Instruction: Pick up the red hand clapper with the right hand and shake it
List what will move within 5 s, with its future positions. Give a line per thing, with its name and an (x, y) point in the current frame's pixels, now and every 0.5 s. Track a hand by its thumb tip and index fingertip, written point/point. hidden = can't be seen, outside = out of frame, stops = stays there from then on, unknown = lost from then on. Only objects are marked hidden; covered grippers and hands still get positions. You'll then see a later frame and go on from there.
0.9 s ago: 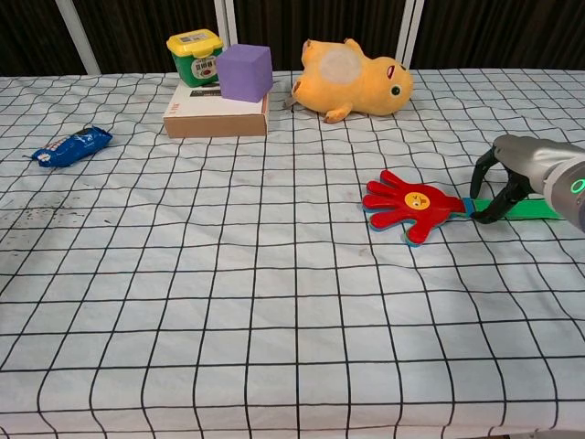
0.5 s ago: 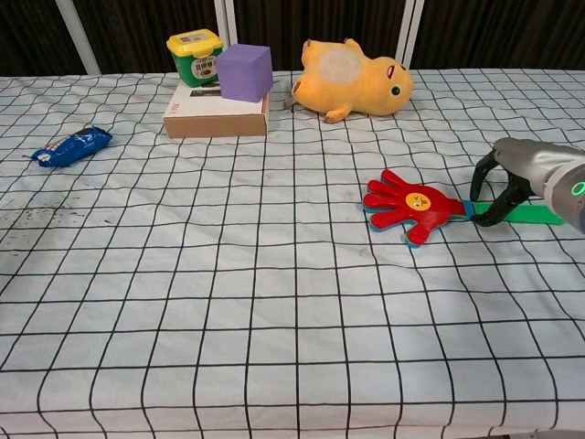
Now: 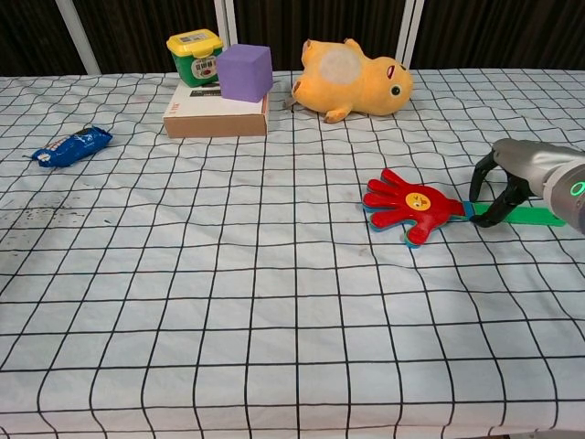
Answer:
red hand clapper with green handle: (450, 209) (448, 209) (437, 193) (431, 175) (412, 98) (404, 60) (439, 174) (554, 22) (439, 87) (484, 122) (558, 33)
right robot hand: (471, 219)/(473, 200) (469, 220)/(470, 202) (458, 205)/(461, 187) (447, 179)/(450, 159) (438, 115)/(440, 95) (441, 87)/(439, 70) (466, 176)/(462, 151) outside (475, 101)/(478, 76) (497, 150)/(498, 126) outside

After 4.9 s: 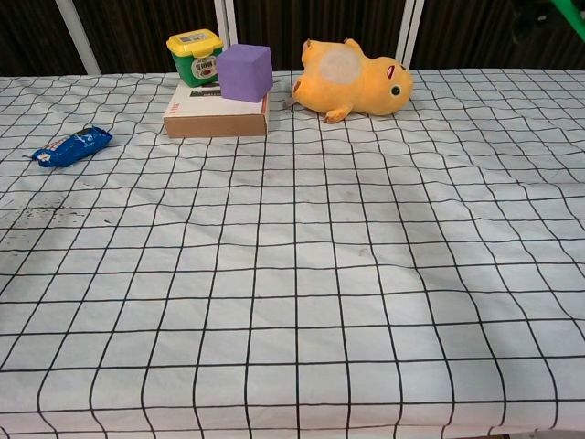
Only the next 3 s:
red hand clapper with green handle: (570, 15) (511, 105) (471, 160) (462, 175) (459, 202) (460, 215) (460, 215)
right robot hand: outside outside (510, 162)/(511, 140) (494, 180)/(495, 160) (496, 205)/(494, 163) (513, 216)/(507, 128) outside

